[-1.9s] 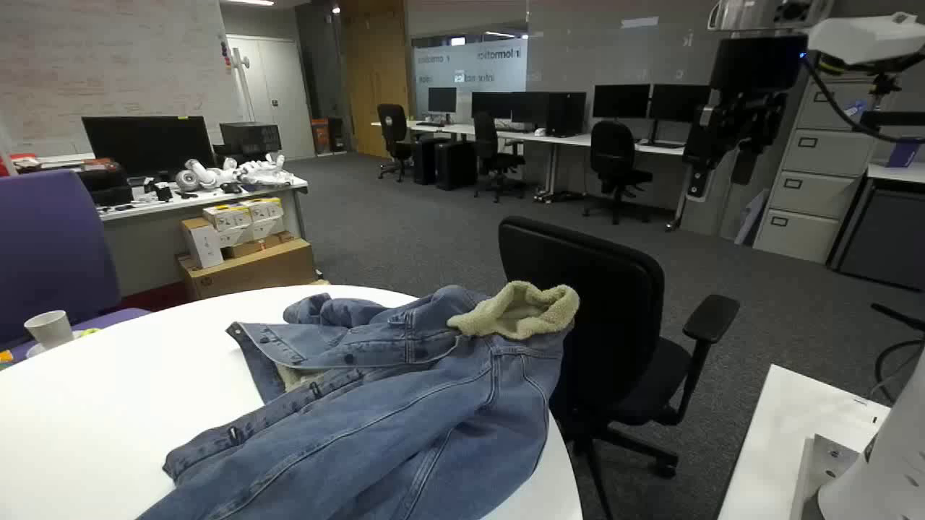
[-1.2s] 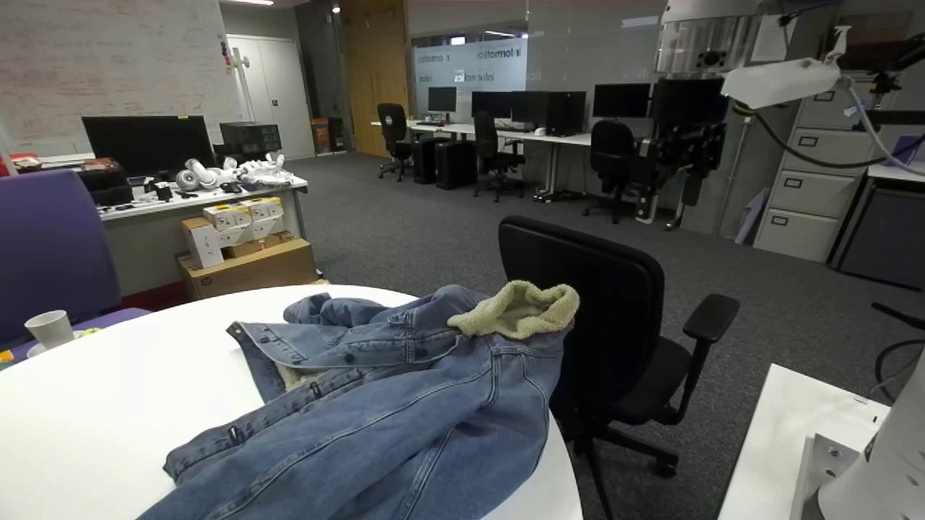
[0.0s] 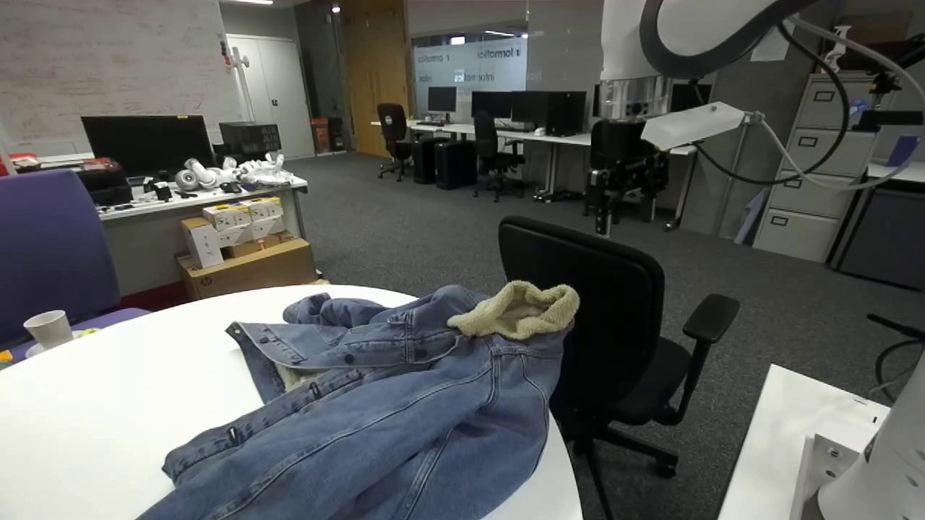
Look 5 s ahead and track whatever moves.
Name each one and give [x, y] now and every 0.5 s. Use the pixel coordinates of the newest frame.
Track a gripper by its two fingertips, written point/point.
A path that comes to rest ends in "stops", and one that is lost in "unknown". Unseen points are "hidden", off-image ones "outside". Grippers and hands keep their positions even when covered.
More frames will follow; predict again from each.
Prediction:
gripper: [643, 220]/[604, 236] [603, 239]/[558, 250] [568, 270]/[526, 284] [572, 268]/[536, 286] [574, 272]/[538, 291] [564, 275]/[528, 295] [571, 285]/[535, 306] [576, 292]/[545, 311] [563, 302]/[550, 309] [552, 308]/[544, 311] [500, 239]/[490, 240]

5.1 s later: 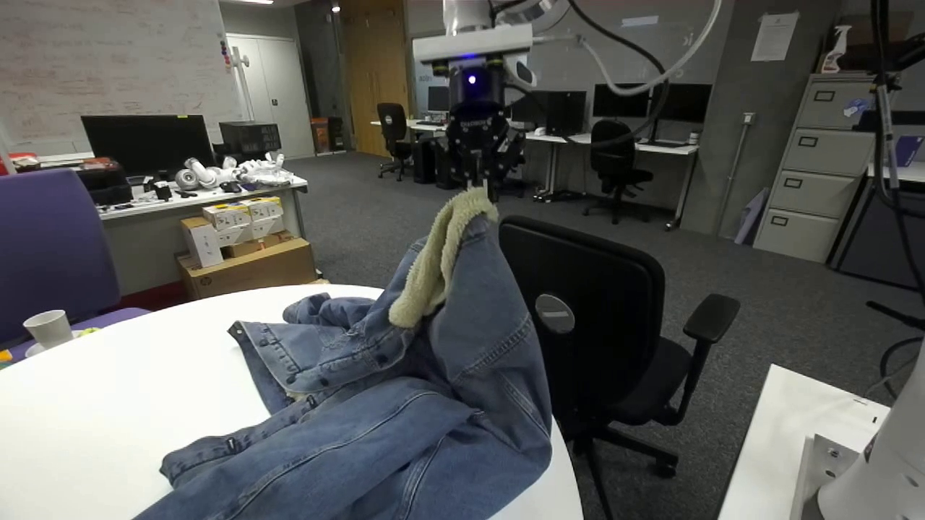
blue denim jacket: [395, 389] [384, 371] [379, 370] [363, 356] [350, 345] [355, 351] [360, 358] [364, 361] [368, 362] [374, 369] [384, 373]
gripper: [483, 209]/[472, 210] [437, 139]/[428, 137] [423, 143]/[415, 140] [400, 138]/[392, 135] [333, 70]/[328, 65] [366, 71]/[364, 67] [406, 109]/[404, 104] [419, 125]/[416, 121] [423, 127]/[421, 123] [425, 143]/[422, 140] [471, 185]/[466, 182]

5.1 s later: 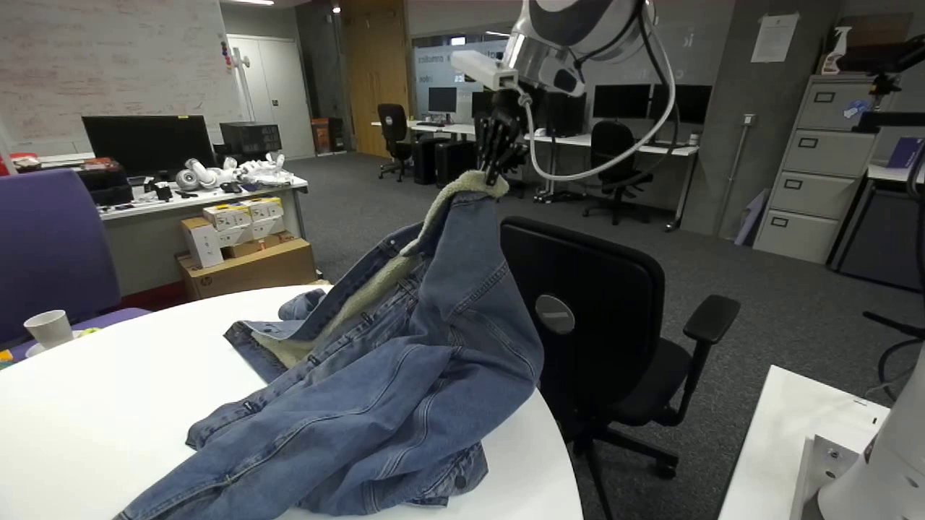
blue denim jacket: [387, 374] [394, 371] [395, 371] [395, 360] [422, 336] [459, 314] [476, 304] [477, 300] [500, 266] [514, 260] [509, 282]
gripper: [486, 186]/[483, 182] [519, 185]/[517, 182] [519, 186]/[516, 183] [493, 150]/[492, 147] [510, 92]/[511, 91] [554, 96]/[556, 96] [553, 100]/[556, 100] [543, 86]/[546, 86] [570, 52]/[573, 53] [600, 67]/[603, 68] [619, 164]/[623, 163]

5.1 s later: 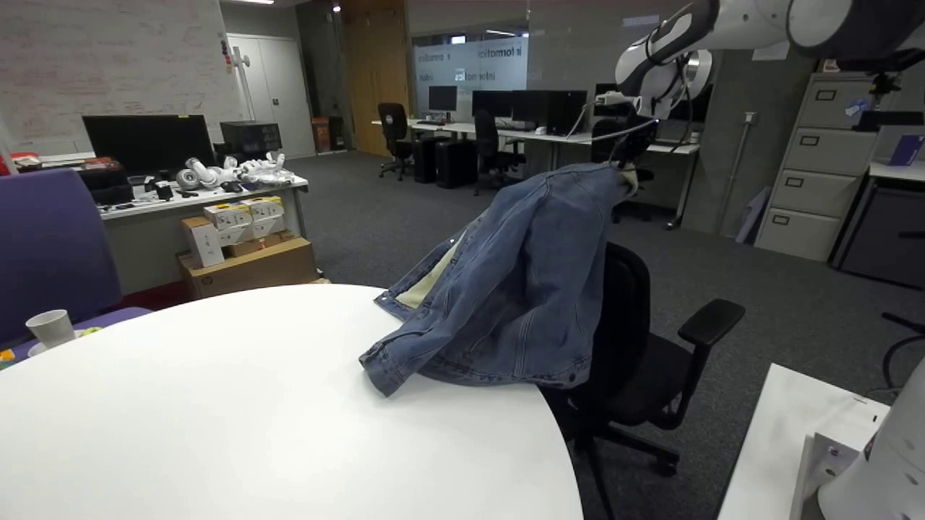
gripper: [623, 173]/[626, 172] [625, 199]/[629, 197] [634, 192]/[648, 184] [589, 129]/[609, 120] [548, 84]/[567, 86] [545, 97]/[561, 102] [542, 97]/[555, 104] [520, 97]/[523, 103] [532, 138]/[529, 140] [572, 155]/[560, 157] [582, 154]/[570, 156]

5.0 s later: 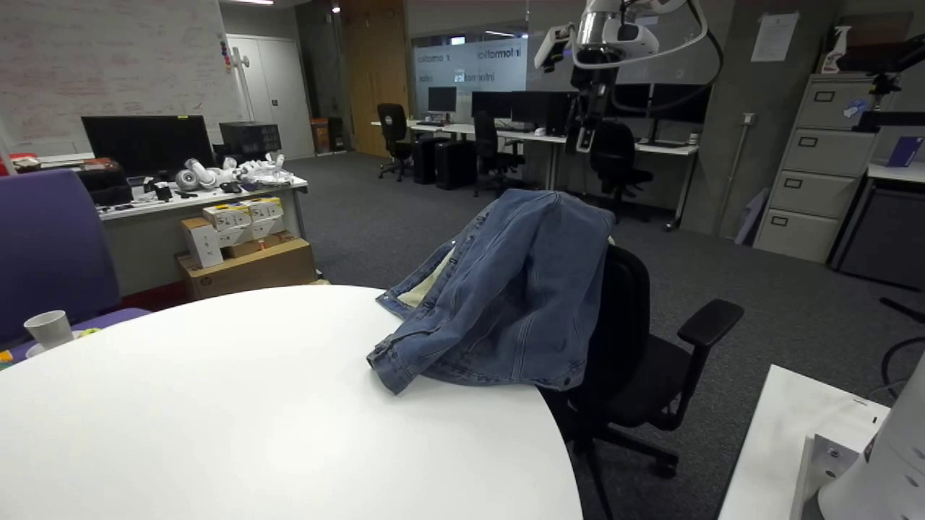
blue denim jacket: [510, 295] [510, 295] [510, 295] [510, 295] [510, 295] [510, 295] [510, 295] [511, 295] [515, 294] [524, 290] [542, 284]
black office chair: [601, 348] [601, 348] [601, 348] [601, 348] [601, 348] [601, 348] [601, 348] [602, 348] [604, 348] [611, 345] [624, 340]
gripper: [582, 154]/[570, 156] [583, 212]/[567, 208] [584, 293]/[561, 282] [546, 273]/[518, 255] [542, 276]/[507, 261] [539, 277]/[504, 262] [515, 267]/[482, 252] [533, 266]/[506, 253] [543, 266]/[519, 255] [553, 260]/[531, 248] [569, 256]/[549, 245]

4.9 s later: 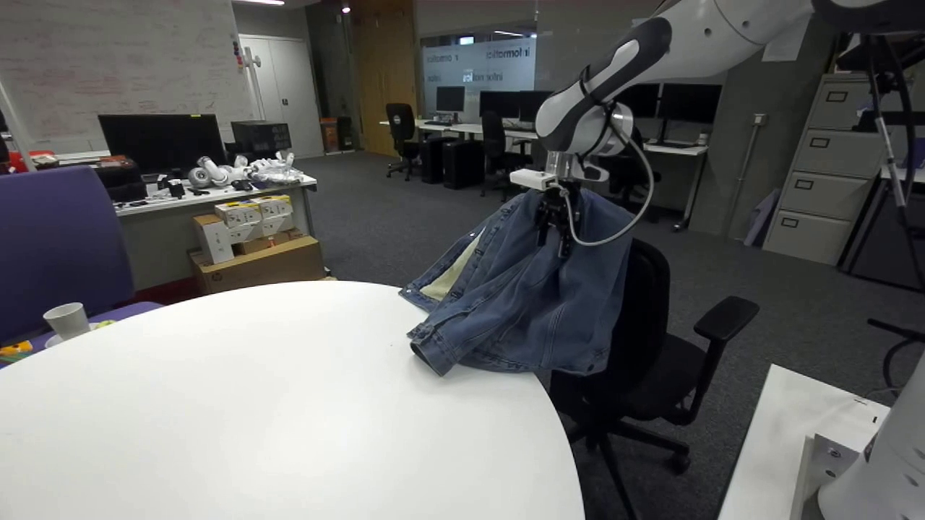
blue denim jacket: [535, 286] [563, 279] [574, 277] [575, 277] [575, 277] [575, 277] [575, 277] [576, 277] [577, 278] [580, 280] [584, 283]
black office chair: [619, 342] [639, 336] [647, 333] stops
gripper: [563, 257]/[542, 246] [588, 251]/[570, 240] [566, 250]/[543, 238] [521, 262]/[491, 250] [537, 285]/[508, 275] [542, 312]/[512, 302] [540, 325]/[513, 316] [543, 324]/[533, 320] [559, 308]/[559, 308] [574, 306]/[573, 305] [584, 308]/[584, 308]

